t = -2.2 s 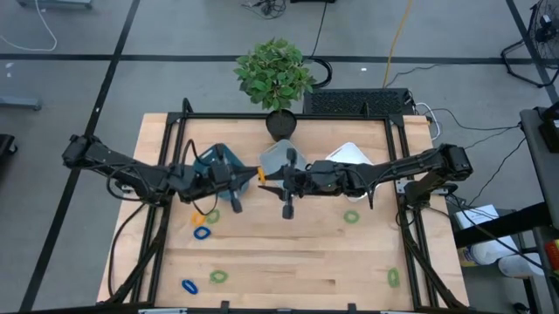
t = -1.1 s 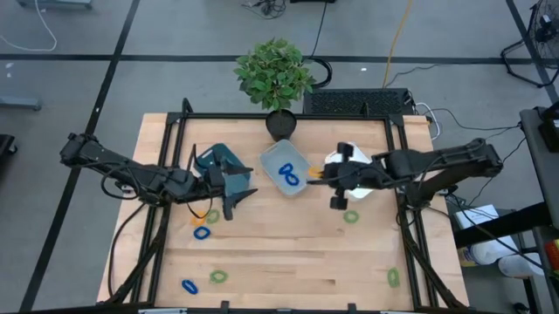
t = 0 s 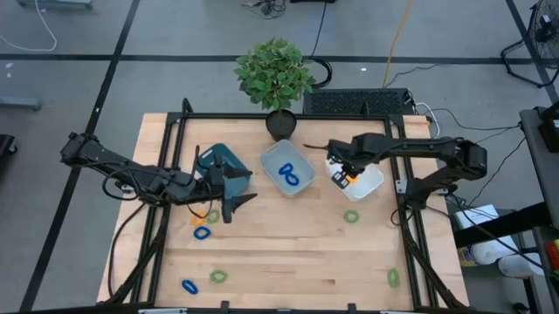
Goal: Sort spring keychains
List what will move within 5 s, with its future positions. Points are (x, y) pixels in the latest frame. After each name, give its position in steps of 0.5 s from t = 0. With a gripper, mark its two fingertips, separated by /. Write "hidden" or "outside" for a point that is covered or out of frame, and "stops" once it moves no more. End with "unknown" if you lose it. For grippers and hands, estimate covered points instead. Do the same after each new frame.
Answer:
robot's left gripper: (253, 173)/(257, 194) (254, 173)/(257, 195) (253, 172)/(258, 194) (253, 170)/(258, 192) (252, 169)/(257, 191) (230, 164)/(234, 183) (207, 171)/(212, 193) (197, 184)/(204, 205) (192, 198)/(196, 218) (191, 198)/(196, 216) (195, 204)/(199, 218)
robot's right gripper: (349, 169)/(350, 169) (351, 175)/(357, 169) (344, 176)/(355, 162) (314, 160)/(324, 145) (314, 191)/(310, 168) (313, 210)/(306, 186) (313, 211)/(306, 187) (313, 211)/(306, 187) (312, 212)/(306, 188) (312, 213)/(306, 189) (317, 221)/(308, 197)

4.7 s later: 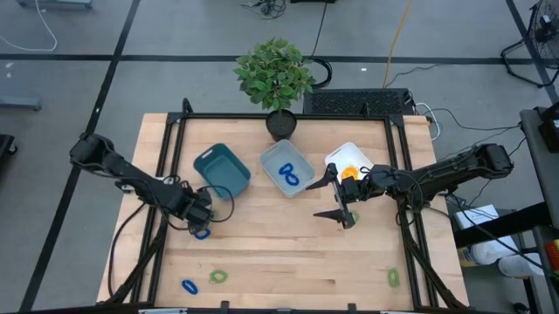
orange spring keychain: hidden hidden hidden hidden hidden (237, 216) (257, 201) (274, 185) (274, 169) (274, 162) (276, 160)
robot's left gripper: (193, 199)/(199, 217) (197, 209)/(200, 219) (200, 214)/(200, 214) (208, 214)/(208, 214) (218, 216)/(218, 216) (244, 213)/(244, 213) (267, 202)/(267, 202) (277, 178)/(277, 178) (276, 161)/(276, 161) (272, 152)/(272, 152) (275, 151)/(275, 151)
robot's right gripper: (313, 213)/(306, 189) (321, 227)/(310, 202) (323, 233)/(312, 207) (324, 232)/(312, 207) (323, 231)/(312, 205) (319, 221)/(312, 195) (315, 213)/(311, 187) (304, 213)/(301, 187) (282, 210)/(283, 184) (279, 198)/(285, 175) (280, 188)/(289, 165)

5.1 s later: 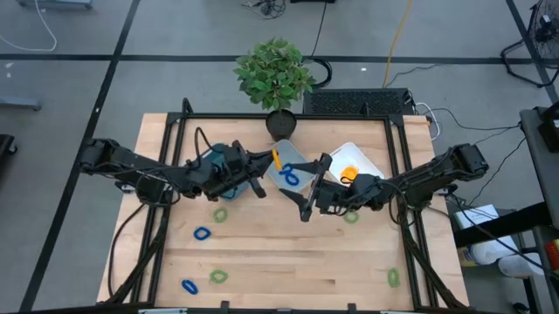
orange spring keychain: (277, 160) (281, 165) (284, 168) (299, 170) (320, 162) (336, 147) hidden hidden (350, 171) stops
robot's left gripper: (276, 151)/(276, 151) (284, 161)/(284, 162) (284, 162)/(284, 162) (283, 167)/(285, 174) (275, 174)/(277, 193) (256, 181)/(258, 199) (251, 187)/(252, 204) (251, 188)/(252, 206) stops
robot's right gripper: (280, 188)/(289, 165) (281, 180)/(288, 162) (283, 174)/(285, 170) (293, 175)/(293, 175) (317, 166)/(317, 166) (334, 151)/(334, 151) (352, 150)/(352, 150) (350, 158)/(350, 158) (350, 168)/(350, 168) (345, 168)/(350, 162) (338, 169)/(346, 158)

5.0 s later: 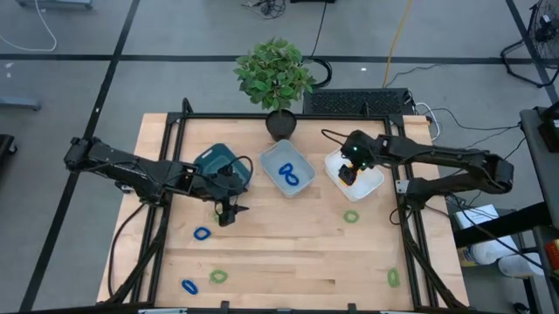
green spring keychain: (351, 216) (351, 216) (351, 216) (351, 216) hidden hidden hidden hidden hidden hidden (331, 235)
robot's left gripper: (248, 191)/(249, 208) (242, 199)/(243, 216) (241, 204)/(241, 221) (240, 204)/(241, 221) (240, 204)/(241, 221) (240, 205)/(240, 222) (240, 205)/(240, 222) (240, 205)/(240, 222) (240, 205)/(240, 222) (240, 205)/(240, 222) (249, 205)/(247, 223)
robot's right gripper: (338, 169)/(346, 158) (322, 174)/(327, 160) (329, 200)/(330, 185) (342, 218)/(343, 203) (348, 226)/(349, 211) (352, 230)/(353, 216) (349, 228)/(349, 215) (349, 227)/(349, 218) (349, 223)/(349, 223) (346, 227)/(346, 227) (329, 243)/(328, 243)

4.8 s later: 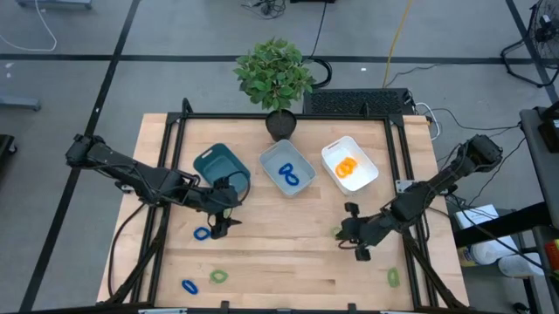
green spring keychain: (338, 233) (321, 238) (304, 230) (287, 223) (273, 215) (272, 212) (271, 214) (268, 208) (253, 191) (239, 171) hidden
robot's left gripper: (243, 205)/(242, 222) (256, 204)/(253, 223) (267, 196)/(264, 218) (271, 192)/(266, 215) (270, 202)/(263, 224) (275, 198)/(271, 220) (272, 213)/(272, 215) (270, 209)/(270, 210) (253, 189)/(253, 190) (240, 171)/(240, 172) (224, 157)/(225, 157)
robot's right gripper: (336, 238)/(336, 238) (321, 245)/(321, 245) (316, 231)/(316, 231) (293, 228)/(293, 228) (273, 220)/(273, 220) (272, 217)/(272, 217) (273, 217)/(273, 217) (275, 216)/(272, 207) (291, 207)/(289, 189) (302, 209)/(300, 192) (311, 219)/(308, 202)

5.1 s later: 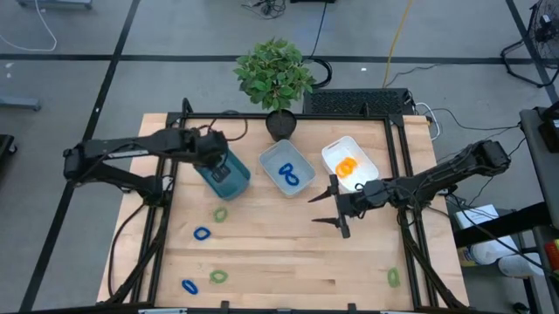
robot's left gripper: (219, 158)/(220, 159) (218, 161)/(219, 162) (220, 167)/(221, 168) (217, 165)/(225, 172) (221, 159)/(235, 172) (236, 164)/(241, 184) (248, 191)/(242, 220) (247, 195)/(242, 225) stops
robot's right gripper: (311, 219)/(308, 202) (314, 228)/(310, 211) (320, 241)/(314, 224) (320, 241)/(314, 224) (320, 241)/(314, 224) (328, 242)/(321, 225) (336, 247)/(330, 231) (350, 250)/(344, 234) (373, 271)/(362, 259) (390, 280)/(378, 271) (393, 283)/(381, 275)

